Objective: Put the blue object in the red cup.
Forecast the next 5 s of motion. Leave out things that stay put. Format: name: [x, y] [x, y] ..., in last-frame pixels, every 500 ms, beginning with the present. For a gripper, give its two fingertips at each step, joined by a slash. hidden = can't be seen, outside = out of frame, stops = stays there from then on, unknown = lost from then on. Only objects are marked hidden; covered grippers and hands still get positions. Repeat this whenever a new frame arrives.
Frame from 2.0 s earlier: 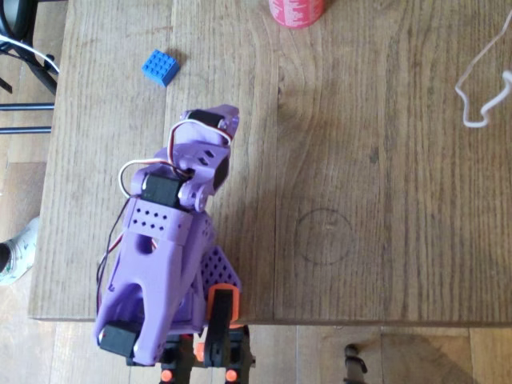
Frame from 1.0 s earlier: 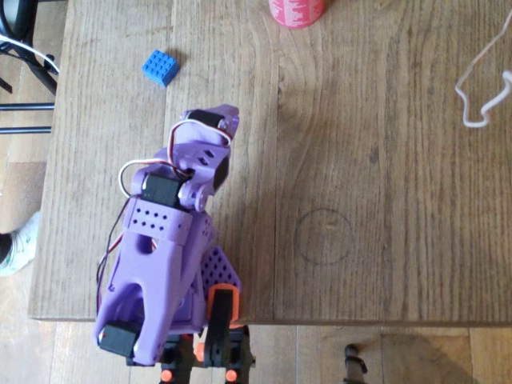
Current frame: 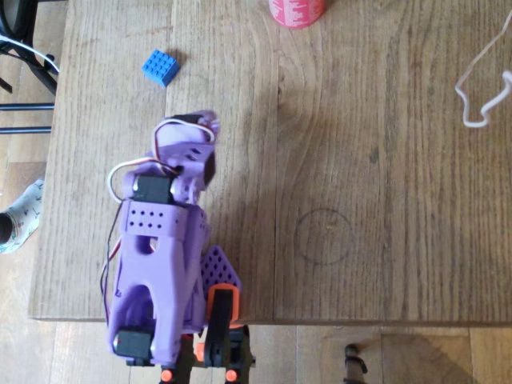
blue toy brick: [161, 68] [161, 68] [161, 68] [161, 68] [161, 68] [161, 68] [161, 68] [161, 68] [166, 51] [180, 9] hidden
purple robot gripper: [216, 118]/[214, 128] [160, 95]/[156, 103] [135, 54]/[129, 62] [145, 49]/[136, 58] [158, 51]/[148, 61] [159, 41]/[132, 76] [174, 39]/[138, 83] [184, 45]/[149, 82] [183, 40]/[154, 65] [189, 7]/[167, 21] outside

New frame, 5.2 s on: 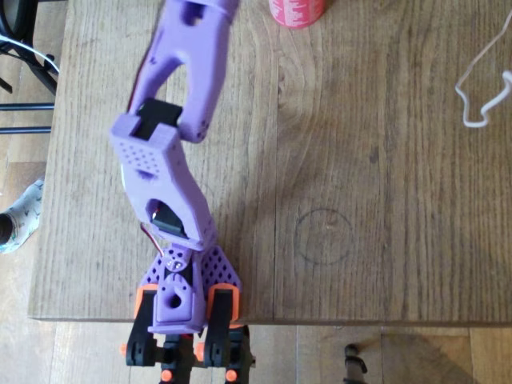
purple robot gripper: outside outside outside outside outside outside outside outside outside [167, 119]/[167, 129] [177, 138]/[175, 147]

